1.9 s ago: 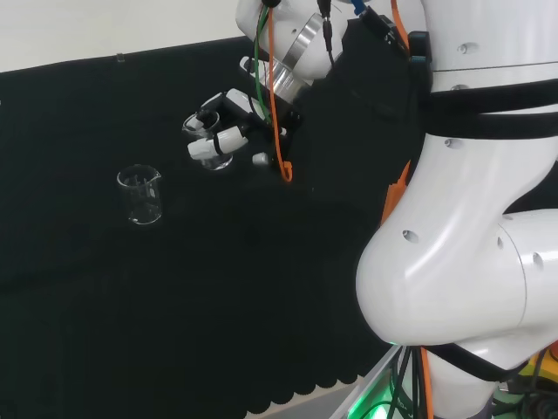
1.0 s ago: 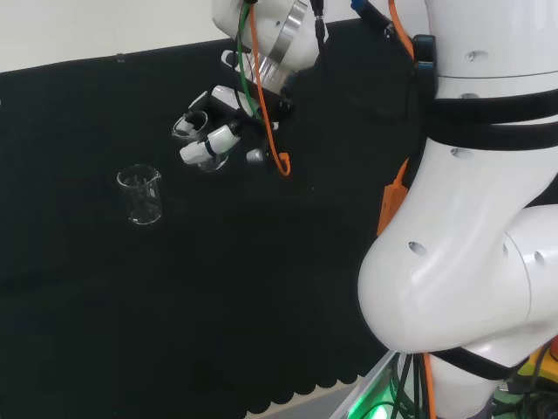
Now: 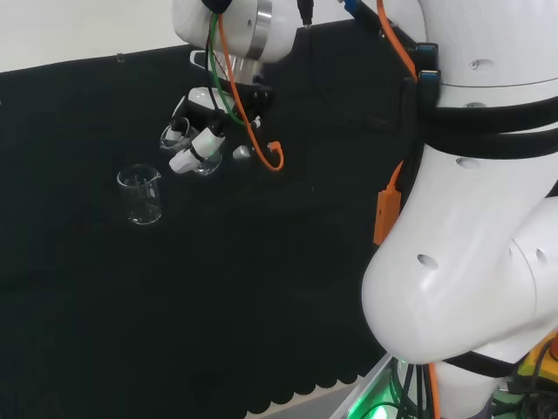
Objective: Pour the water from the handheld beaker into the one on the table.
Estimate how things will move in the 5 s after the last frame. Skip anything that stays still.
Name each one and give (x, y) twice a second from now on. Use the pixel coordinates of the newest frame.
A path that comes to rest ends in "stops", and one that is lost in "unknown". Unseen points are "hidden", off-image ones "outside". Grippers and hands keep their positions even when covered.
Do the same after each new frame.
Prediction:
clear glass beaker: (191, 148) (183, 147) (178, 148) (175, 151) (174, 152) (173, 153) stops
robot's hand: (171, 153) (163, 153) (160, 157) (159, 162) (157, 165) stops

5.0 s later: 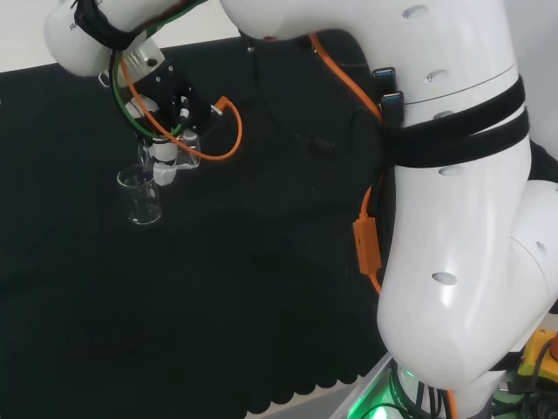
clear glass beaker: (168, 153) (169, 153) (168, 154) (164, 153) (162, 153) (161, 154) (161, 154) (160, 154) stops

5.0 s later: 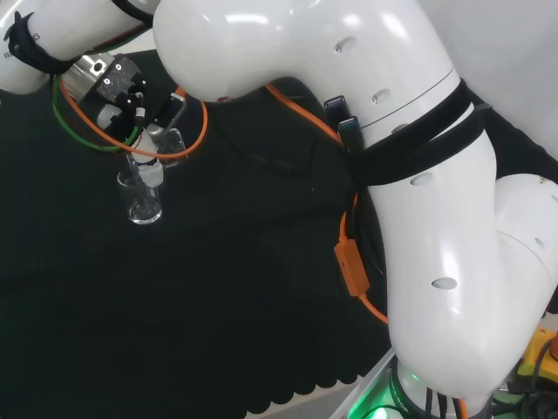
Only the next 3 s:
clear glass beaker: (155, 154) (155, 153) (155, 153) (155, 153) (160, 155) (137, 142) (155, 147)
robot's hand: (149, 169) (149, 169) (149, 169) (149, 169) (154, 170) (130, 159) (145, 161)

